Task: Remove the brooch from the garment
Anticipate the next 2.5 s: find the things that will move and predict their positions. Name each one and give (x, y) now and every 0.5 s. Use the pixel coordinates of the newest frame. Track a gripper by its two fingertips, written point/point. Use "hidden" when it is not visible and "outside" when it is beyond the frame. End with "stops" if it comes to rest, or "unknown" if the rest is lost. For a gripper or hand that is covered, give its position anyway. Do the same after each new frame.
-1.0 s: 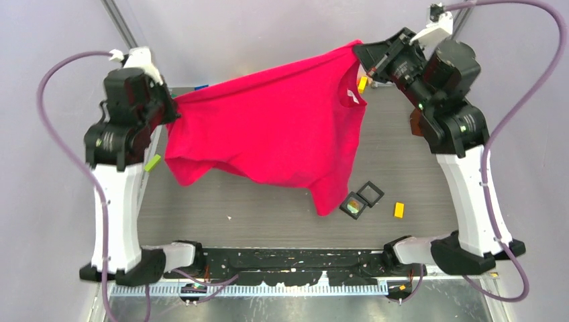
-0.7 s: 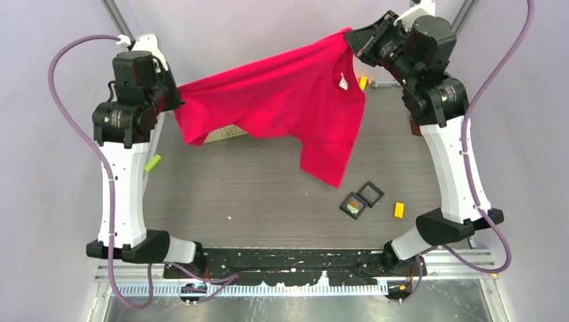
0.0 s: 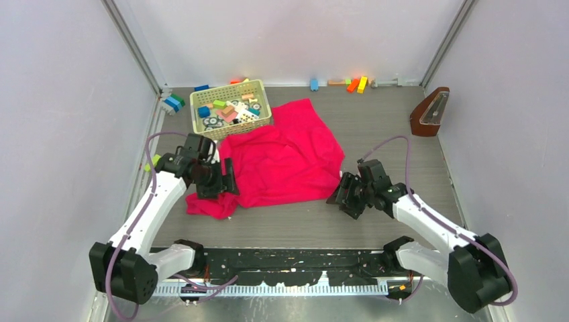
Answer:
robot's left gripper: (219, 197)/(238, 192) (206, 188)/(231, 183) (191, 182)/(217, 180) (190, 169)/(215, 167) (199, 155)/(223, 155) (198, 154)/(222, 154)
robot's right gripper: (328, 200)/(340, 206) (351, 172)/(369, 176) (369, 158)/(395, 163) (379, 161)/(402, 168) (376, 153)/(399, 160) (375, 153)/(398, 159)

